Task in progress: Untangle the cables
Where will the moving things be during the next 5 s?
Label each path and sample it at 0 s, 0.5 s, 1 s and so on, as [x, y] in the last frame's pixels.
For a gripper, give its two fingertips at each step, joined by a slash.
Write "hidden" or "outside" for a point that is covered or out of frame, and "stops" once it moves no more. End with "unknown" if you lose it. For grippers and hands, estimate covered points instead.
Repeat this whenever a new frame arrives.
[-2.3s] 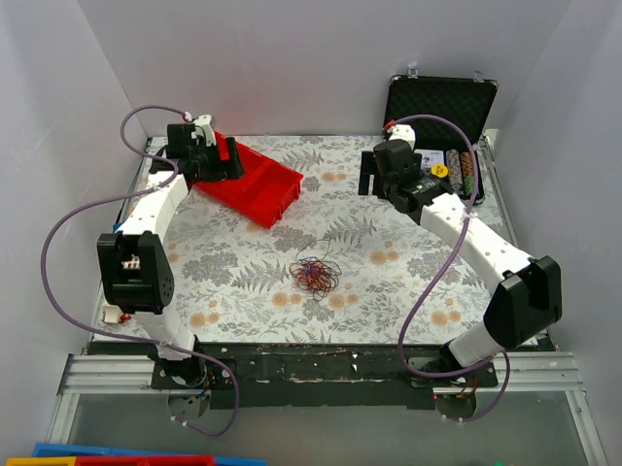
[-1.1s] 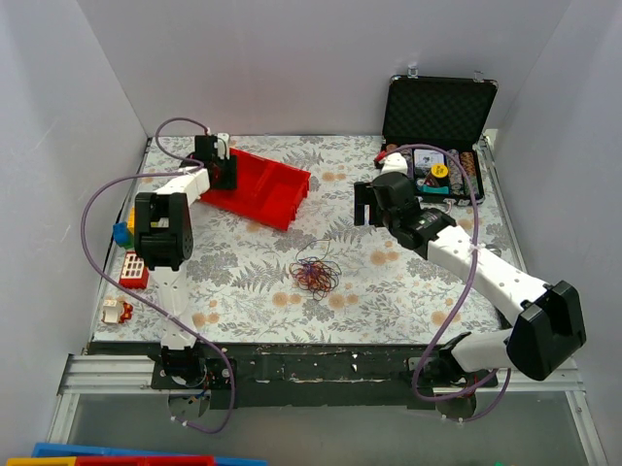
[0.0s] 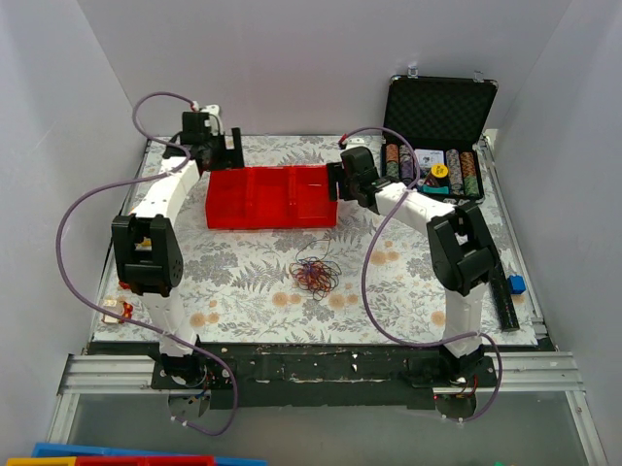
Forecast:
red three-compartment tray: [271, 197] [286, 205] [297, 215] stops
thin red-orange cable: [314, 277] [314, 277] [314, 277] [314, 277] [313, 295] [317, 312] [318, 312] [319, 312] [318, 309] [312, 299] [312, 288]
thin black cable: [316, 271] [316, 271] [316, 273] [316, 274] [315, 291] [319, 308] [321, 308] [322, 308] [325, 303] [337, 286] [348, 267]
thin dark cable: [315, 276] [315, 276] [315, 276] [315, 276] [314, 294] [317, 311] [318, 311] [319, 311] [318, 307] [311, 293] [310, 280]
thin brown cable: [315, 276] [315, 276] [315, 276] [315, 276] [314, 294] [317, 311] [319, 311] [320, 311] [321, 307] [315, 295] [315, 282]
thin purple cable: [311, 272] [311, 272] [311, 272] [311, 272] [311, 290] [315, 307] [317, 307] [317, 307] [317, 304] [315, 289] [316, 275]
robot's left gripper: [211, 165]/[243, 162] [205, 203]/[234, 203] [227, 216]/[255, 221] [230, 189]/[258, 198] [258, 210]/[281, 225] [293, 236]/[308, 260] [291, 275]/[301, 299] [298, 282]/[303, 299] [300, 290]/[300, 292] [273, 275]/[274, 276] [248, 271]/[249, 272]
robot's right gripper: [332, 192]/[354, 188] [342, 200]/[346, 199] [353, 218]/[375, 216] [323, 247]/[343, 240] [309, 283]/[311, 282] [327, 315]/[337, 305] [333, 296]/[345, 288] [336, 310]/[341, 307] [347, 302]/[347, 302] [387, 285]/[387, 285] [421, 226]/[421, 226]

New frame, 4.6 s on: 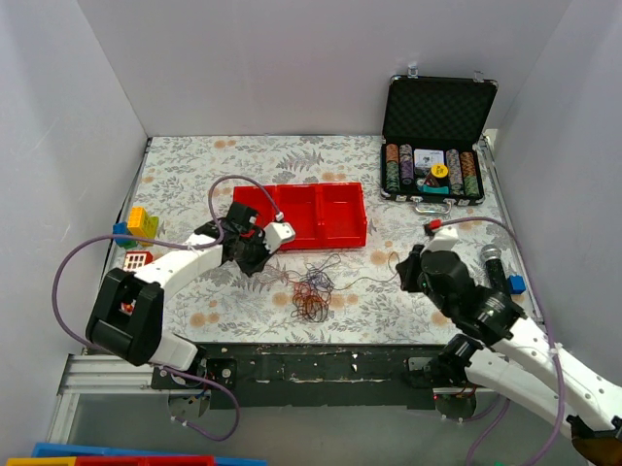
thin red-orange cable: [310, 296] [310, 286] [300, 280] [293, 271] [296, 265] [296, 265] [296, 265] [304, 276] [303, 283] stops
thin black cable: [340, 282] [354, 261] [398, 246] [459, 235] [421, 222] [388, 253] [382, 275] [379, 279] [376, 279] stops
thin dark cable: [309, 289] [308, 278] [301, 273] [301, 269] [309, 264] [312, 264] [314, 264] [308, 275] [304, 282] stops
thin brown cable: [313, 291] [315, 280] [309, 276] [308, 271] [314, 265] [314, 265] [316, 265] [313, 276] [309, 283] stops
thin purple cable: [314, 284] [315, 272] [310, 270] [313, 269] [314, 259] [314, 259] [316, 259] [312, 270] [308, 278] stops
robot's left gripper: [262, 269]/[263, 270] [247, 269]/[248, 270] [220, 271]/[221, 272] [205, 268]/[206, 269] [205, 243]/[220, 260] [273, 246]/[283, 268] [295, 248]/[306, 264] [296, 278]/[296, 279] [285, 287]/[286, 289] stops
robot's right gripper: [398, 265]/[398, 265] [429, 217]/[429, 217] [511, 193]/[511, 193] outside [490, 199]/[490, 199] [408, 259]/[408, 259] [384, 261]/[413, 260] [352, 241]/[375, 235] [328, 267]/[347, 265] [322, 260]/[325, 260] [331, 252]/[331, 252]

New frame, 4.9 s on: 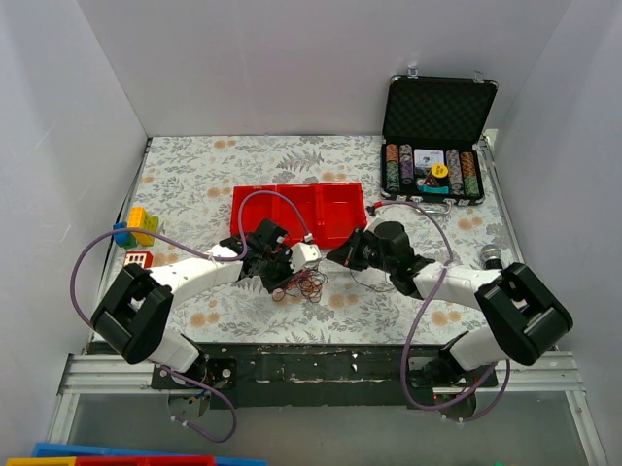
thin red-orange cable: [302, 284] [302, 284] [302, 284] [302, 280] [308, 282] [315, 282] [327, 278] [354, 265] [384, 264] [411, 276] [437, 289]
thin black cable: [373, 279] [372, 279] [371, 279] [371, 279] [371, 279] [371, 279] [372, 278] [392, 262] [420, 262] [451, 286] [481, 310]
thin dark cable: [303, 283] [303, 283] [303, 283] [306, 280] [311, 283] [313, 281] [311, 275] [306, 261] [293, 258] [266, 270] [238, 281]
thin brown cable: [308, 283] [308, 283] [308, 283] [312, 280] [318, 283] [323, 281] [331, 274] [357, 255] [389, 240] [419, 234] [449, 228]
thin purple cable: [307, 279] [307, 279] [307, 279] [311, 277] [317, 280] [322, 278] [330, 272] [351, 252] [384, 236] [415, 232] [447, 228]
robot's left gripper: [285, 285]/[286, 287] [285, 284]/[285, 286] [284, 283]/[285, 285] [290, 255]/[299, 272] [302, 267]/[306, 276] [311, 271]/[312, 272] [286, 274]/[286, 275] [256, 272]/[257, 273] [220, 277]/[221, 278] [199, 267]/[200, 268] [203, 267]/[204, 268]
robot's right gripper: [328, 254]/[328, 254] [322, 259]/[333, 262] [322, 253]/[322, 253] [326, 257]/[326, 257] [328, 258]/[328, 258] [333, 260]/[333, 260] [352, 251]/[352, 251] [376, 223]/[376, 223] [424, 202]/[424, 202] [494, 187]/[494, 187] [475, 192]/[475, 192]

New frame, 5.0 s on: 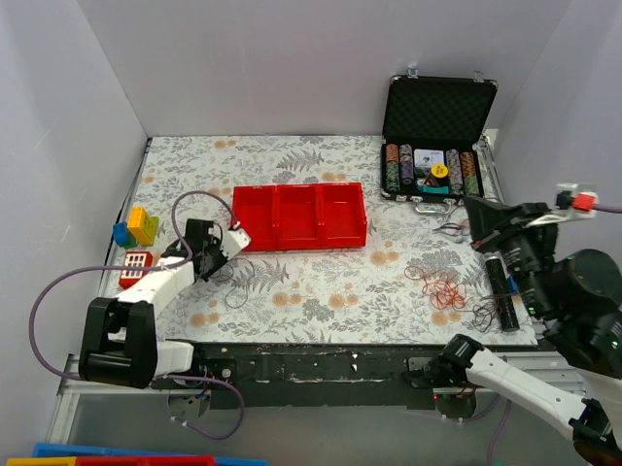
thin dark cable: [236, 282] [243, 244] [250, 196] [252, 199] [254, 211] [256, 218] [256, 218] [256, 218] hidden hidden [256, 218]
thin brown cable: [451, 227] [407, 249] [385, 274] [380, 278] [378, 278] [376, 279] [373, 279] [355, 278] [340, 276] [334, 274] [328, 263]
thin purple cable: [449, 228] [399, 250] [371, 270] [364, 273] [361, 274] [358, 275] [354, 274] [334, 274] [320, 272] [312, 269] [316, 254]
robot's left gripper: [206, 265]/[207, 266] [234, 201]/[235, 202] [234, 165]/[235, 166] [230, 174]/[231, 175] [239, 195]/[240, 196] [253, 220]/[254, 221] [242, 205]/[269, 222] [292, 215]/[305, 240] [317, 248]/[321, 271] [324, 261]/[324, 262] [323, 243]/[324, 244]
robot's right gripper: [465, 194]/[465, 194] [380, 226]/[380, 226] [370, 242]/[370, 242] [368, 241]/[368, 241] [366, 244]/[366, 244] [361, 245]/[361, 245] [356, 246]/[356, 246] [337, 245]/[337, 245] [322, 243]/[322, 243] [317, 242]/[317, 242] [330, 241]/[339, 235]

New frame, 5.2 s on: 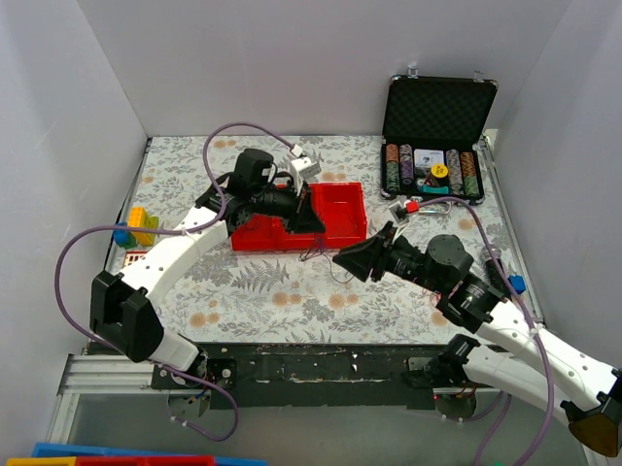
thin brown cable: [326, 258] [324, 225] [323, 239] [324, 242] [323, 245] [324, 220] [329, 152] [316, 140] [319, 164] [311, 178] [304, 192]
thin purple cable: [317, 249] [323, 232] [326, 239] [326, 241] [326, 243] [327, 258] [338, 291] [346, 286] [347, 256] stops
robot's left gripper: [326, 229]/[326, 230] [331, 215]/[331, 216] [331, 219]/[332, 220] [332, 220]/[332, 221] [332, 223]/[332, 224] [334, 209]/[334, 210] [329, 140]/[329, 141] [318, 135]/[319, 137] [310, 160]/[311, 161] [300, 166]/[301, 167] [297, 185]/[299, 185]
robot's right gripper: [333, 256]/[339, 250] [331, 266]/[340, 256] [328, 256]/[343, 237] [327, 253]/[343, 233] [324, 240]/[332, 230] [333, 252]/[333, 252] [346, 297]/[346, 297] [351, 281]/[351, 281] [353, 251]/[353, 251] stops

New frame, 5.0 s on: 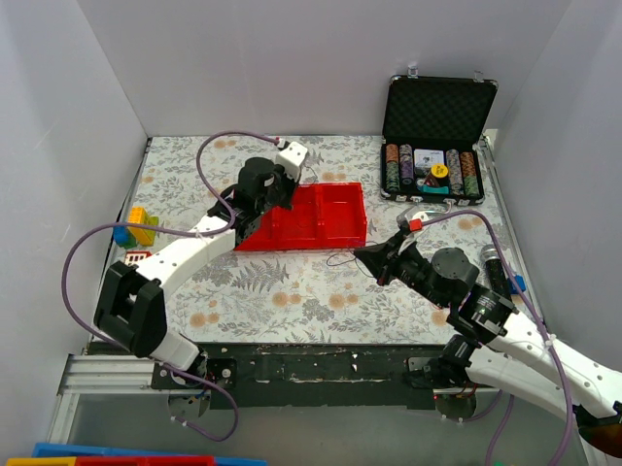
thin brown cable: [304, 191] [303, 208] [301, 223] stops
thin purple cable: [349, 258] [346, 255] [335, 247] [293, 225] [254, 221] [254, 224] stops
robot's left gripper: [297, 184]/[298, 184] [299, 201]/[304, 205] [286, 182]/[315, 198] [216, 131]/[250, 134] [195, 140]/[229, 137] [195, 142]/[229, 139] [201, 142]/[234, 141] [213, 146]/[242, 147] [223, 155]/[251, 158] [230, 161]/[257, 165] [235, 165]/[262, 171]
robot's right gripper: [355, 250]/[355, 250] [355, 249]/[355, 249] [346, 245]/[346, 245] [283, 213]/[283, 213] [247, 199]/[247, 199] [256, 208]/[258, 207] [268, 198]/[287, 189] [403, 248]/[432, 258] [418, 269]/[445, 286] [398, 275]/[398, 275] [418, 244]/[441, 263]

